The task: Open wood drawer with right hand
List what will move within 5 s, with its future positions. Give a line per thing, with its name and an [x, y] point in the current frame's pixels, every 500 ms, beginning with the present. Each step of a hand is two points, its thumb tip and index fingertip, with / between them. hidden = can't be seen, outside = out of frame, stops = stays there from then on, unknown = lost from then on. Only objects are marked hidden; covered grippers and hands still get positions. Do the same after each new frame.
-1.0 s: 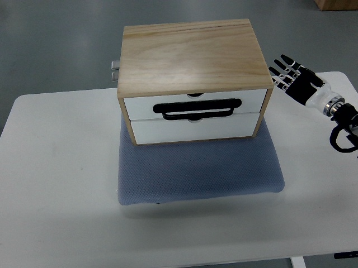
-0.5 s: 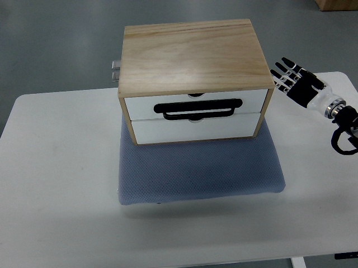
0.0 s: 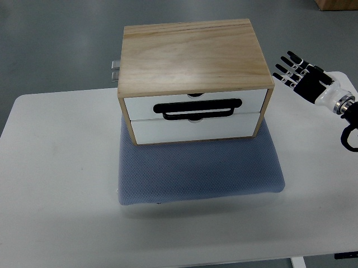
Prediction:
white-front wooden drawer with black handle: [196, 105] [196, 105] [196, 105] [196, 105] [196, 105] [196, 105] [196, 105] [196, 105] [196, 106] [197, 110] [198, 117]
black and white robot hand: [315, 67]/[288, 52] [328, 69]/[303, 55] [345, 61]/[333, 44] [341, 57]/[342, 21] [317, 71]/[300, 19] [256, 110]/[221, 59] [226, 135]/[186, 88] [223, 142]/[185, 100] [222, 148]/[185, 108] [223, 158]/[184, 118] [226, 174]/[181, 132]

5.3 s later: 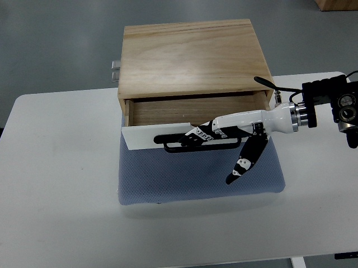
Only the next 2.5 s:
black and white robot hand: [227, 183]/[179, 141] [229, 173]/[178, 128] [257, 93]/[219, 49] [284, 51]/[256, 16] [298, 61]/[271, 36] [312, 70]/[286, 57]

